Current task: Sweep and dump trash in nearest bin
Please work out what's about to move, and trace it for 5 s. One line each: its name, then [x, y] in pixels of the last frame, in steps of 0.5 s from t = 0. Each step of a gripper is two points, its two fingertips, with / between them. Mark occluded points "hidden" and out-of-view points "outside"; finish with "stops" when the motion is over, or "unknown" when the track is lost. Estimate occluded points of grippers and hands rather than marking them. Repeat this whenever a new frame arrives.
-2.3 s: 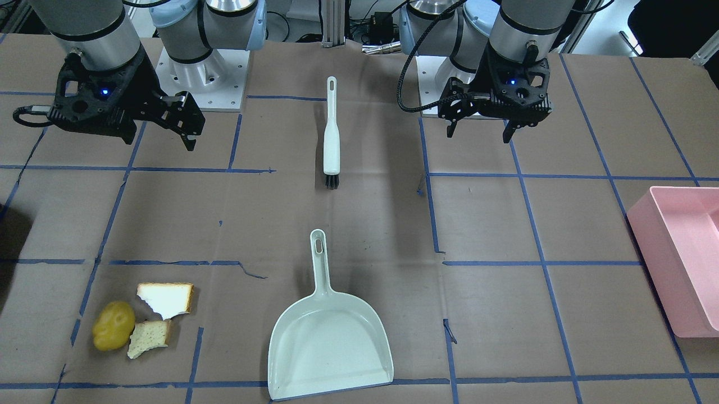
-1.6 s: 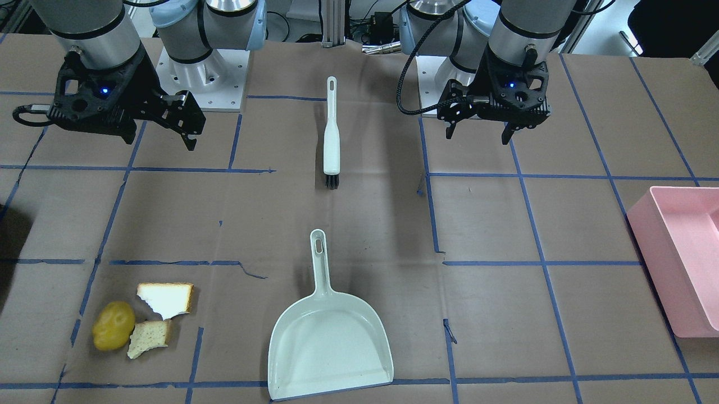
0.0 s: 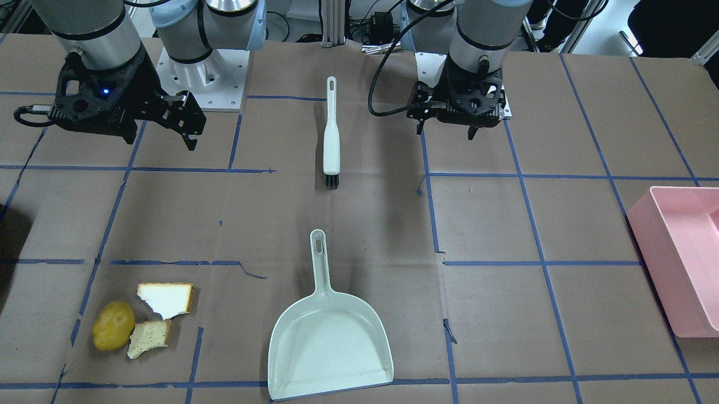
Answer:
robot's left gripper: [469, 137]/[422, 132] [414, 116]/[373, 114] [379, 110]/[340, 107] [362, 110]/[325, 106] [359, 111]/[324, 108] [349, 116]/[314, 112] [348, 118]/[313, 115] [346, 115]/[312, 112] [347, 111]/[317, 109] stops

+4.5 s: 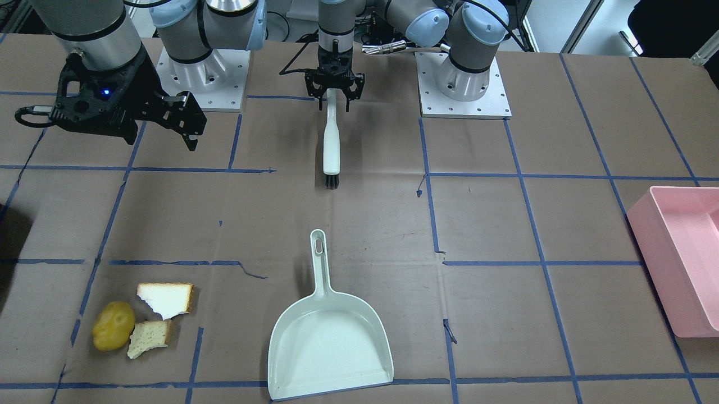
white brush with black bristles: [331, 135] [331, 135] [331, 135] [330, 135] [342, 142] [383, 165] [424, 187] [449, 207] [467, 223] [462, 224] [457, 225]
robot's left gripper: [347, 111]/[321, 109] [344, 111]/[322, 109] [342, 111]/[324, 110] [337, 111]/[328, 110] [341, 115]/[331, 114] [377, 131]/[367, 131] [426, 144]/[414, 144] [460, 164]/[448, 164] [473, 174]/[460, 173] [466, 175]/[453, 174] [463, 177]/[450, 176]
robot's right gripper: [192, 147]/[137, 141] [192, 147]/[137, 141] [192, 147]/[137, 141] [192, 147]/[136, 141] [192, 147]/[136, 141] [193, 147]/[137, 141] [196, 149]/[140, 144] [219, 163]/[164, 159] [250, 174]/[196, 173] [302, 200]/[249, 200] [341, 223]/[290, 224]

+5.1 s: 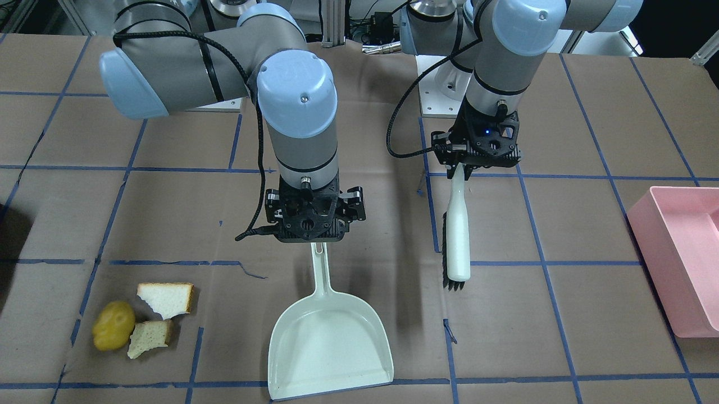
pale green dustpan: [329, 334] [329, 334] [329, 334] [329, 334] [329, 334] [329, 334] [321, 329] [309, 321] [263, 309] [201, 295] [139, 281]
robot's right gripper: [343, 226]/[293, 227] [346, 242]/[298, 243] [352, 267]/[307, 271] [349, 272]/[305, 277] [344, 268]/[301, 272] [341, 269]/[304, 273] [330, 272]/[315, 274] [324, 261]/[308, 262] [282, 234]/[264, 235] [208, 212]/[190, 217] [112, 207]/[94, 217]

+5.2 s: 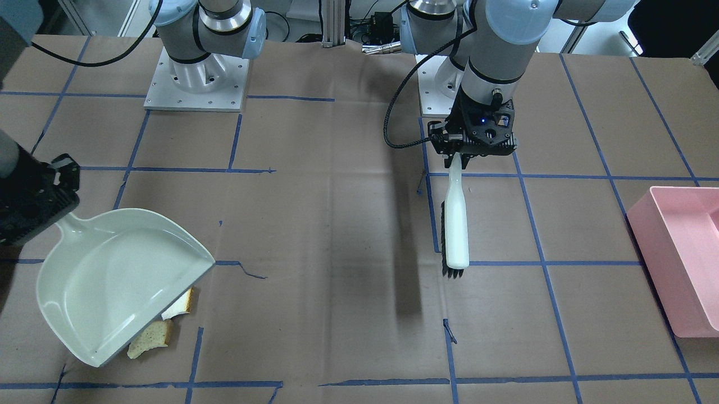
white brush with black bristles: [455, 214] [454, 214] [446, 215] [419, 222] [390, 230] [324, 254] [258, 277] [206, 296] [200, 298] [188, 292] [168, 287]
pale green dustpan: [112, 275] [62, 274] [27, 281] [26, 302] [25, 323] [31, 322] [36, 320] [41, 319] stops
larger white bread piece: [166, 299] [166, 299] [166, 299] [166, 299] [166, 299] [166, 299] [166, 299] [166, 299] [166, 299] [160, 299] [144, 296]
robot's left gripper: [461, 166]/[448, 165] [461, 166]/[448, 165] [458, 165]/[446, 165] [441, 165]/[428, 165] [396, 181]/[384, 180] [319, 211]/[307, 210] [261, 234]/[248, 233] [223, 246]/[210, 245] [217, 251]/[205, 250] [211, 241]/[200, 241] [187, 240]/[175, 240]
robot's right gripper: [69, 206]/[51, 218] outside outside outside outside outside outside outside outside stops

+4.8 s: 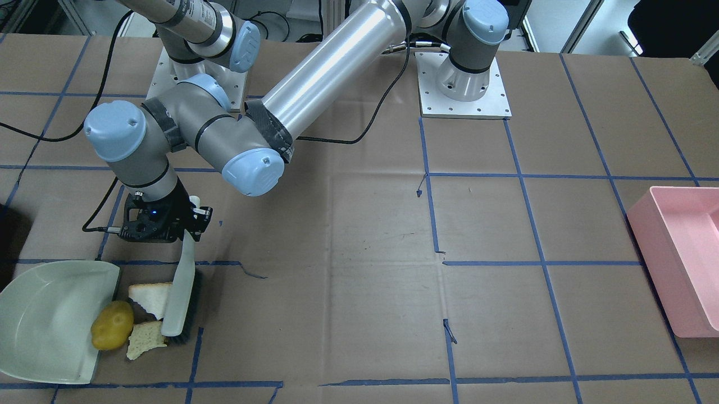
white brush with black bristles: [181, 288] [150, 284] [120, 279] [86, 271] [72, 260] [101, 248] [130, 237] [188, 220] [250, 202] [286, 176] [314, 156]
pale green dustpan: [45, 320] [45, 320] [45, 320] [45, 320] [45, 320] [46, 320] [47, 320] [52, 321] [57, 322] [58, 318] [57, 302]
yellow potato: [112, 325] [90, 323] [67, 321] [43, 324] [27, 327] [31, 325] [34, 324] [38, 324] [41, 325] [41, 321] [38, 306]
larger white bread piece: [156, 299] [126, 293] [95, 287] [89, 285] [91, 285] [92, 285] [93, 285] [97, 286] [101, 287] [101, 282] [100, 266]
smaller beige bread piece: [147, 338] [127, 338] [107, 339] [84, 338] [68, 337] [69, 339] [70, 341] [76, 342] [81, 343] [80, 340] [79, 325]
robot's left gripper: [199, 240]/[187, 240] [169, 239]/[157, 239] [141, 234]/[128, 233] [112, 223]/[99, 222] [88, 212]/[74, 209] [107, 204]/[93, 202] [140, 191]/[127, 190] [200, 176]/[187, 176] [255, 153]/[243, 155] [290, 134]/[279, 135] [318, 117]/[308, 118]

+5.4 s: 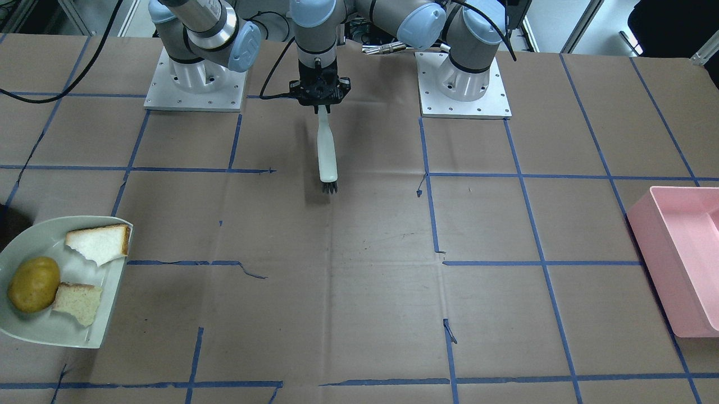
pale green dustpan: [54, 278] [40, 248] [26, 218] [6, 189] hidden hidden hidden hidden hidden hidden hidden
yellow potato: [35, 284] [18, 249] [2, 214] hidden hidden hidden hidden hidden hidden hidden hidden
larger white bread piece: [99, 242] [80, 212] [60, 183] [12, 169] hidden hidden hidden hidden hidden hidden hidden
smaller beige bread piece: [76, 302] [53, 272] [30, 242] hidden hidden hidden hidden hidden hidden hidden hidden
robot's left gripper: [327, 112]/[317, 113] [328, 115]/[319, 115] [330, 117]/[321, 117] [333, 119]/[323, 119] [337, 121]/[328, 121] [341, 123]/[332, 123] [341, 123]/[332, 123] [341, 124]/[331, 123] [341, 124]/[331, 124] [345, 124]/[326, 124] [350, 126]/[316, 126]

